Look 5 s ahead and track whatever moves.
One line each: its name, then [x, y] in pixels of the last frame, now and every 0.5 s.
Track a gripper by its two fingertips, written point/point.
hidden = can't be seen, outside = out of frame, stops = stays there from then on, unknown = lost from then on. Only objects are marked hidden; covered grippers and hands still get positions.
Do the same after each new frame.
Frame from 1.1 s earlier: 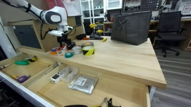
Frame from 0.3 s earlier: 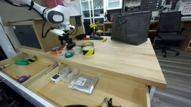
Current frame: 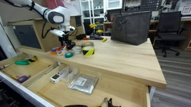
small white glue bottle with red label: [64, 50] [64, 50] [63, 48] [63, 47] [64, 44] [65, 42] [67, 42] [67, 43] [70, 43] [71, 45] [71, 46]
gripper: [68, 48]/[63, 46] [66, 49]/[64, 48] [66, 48]/[65, 47] [66, 44]/[65, 44] [66, 39]/[65, 38] [67, 38]/[66, 38] [67, 39]/[66, 39] [68, 38]/[67, 39] [71, 39]/[70, 39] [72, 41]/[71, 41] [71, 42]/[70, 42]

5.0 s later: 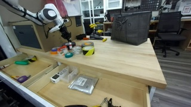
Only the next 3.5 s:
gripper: [71, 42]/[70, 42] [70, 44]/[69, 44] [72, 43]/[68, 44] [66, 38]/[59, 39] [52, 38]/[43, 38] [41, 42]/[33, 42] [33, 39]/[25, 38] [25, 34]/[19, 34]

